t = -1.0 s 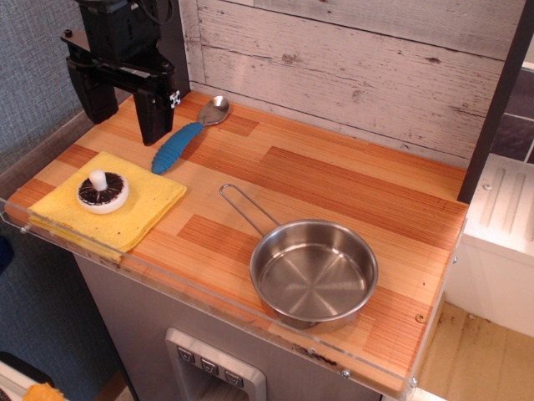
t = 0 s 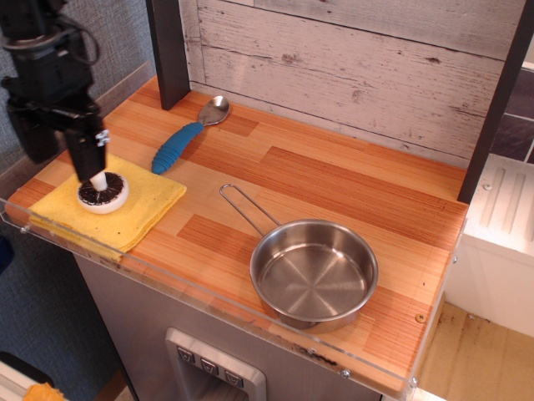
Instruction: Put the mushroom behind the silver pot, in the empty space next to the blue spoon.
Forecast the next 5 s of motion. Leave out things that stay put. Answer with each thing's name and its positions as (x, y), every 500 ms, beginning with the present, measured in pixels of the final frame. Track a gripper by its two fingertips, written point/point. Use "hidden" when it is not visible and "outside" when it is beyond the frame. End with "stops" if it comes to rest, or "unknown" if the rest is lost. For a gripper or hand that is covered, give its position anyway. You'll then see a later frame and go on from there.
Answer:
white and brown toy mushroom: (103, 192) (103, 192) (103, 192) (103, 191) (104, 190) (126, 190) (194, 182) (295, 169) (330, 168) (342, 174) (342, 177)
black robot gripper: (46, 157)/(93, 176) (50, 173)/(95, 193) (66, 175)/(109, 198) (82, 177)/(111, 193) (94, 183)/(110, 192) (117, 183)/(133, 192) (185, 175)/(201, 184) (287, 162)/(303, 171) (321, 159)/(340, 170) (331, 154)/(358, 174) (277, 148)/(321, 174)

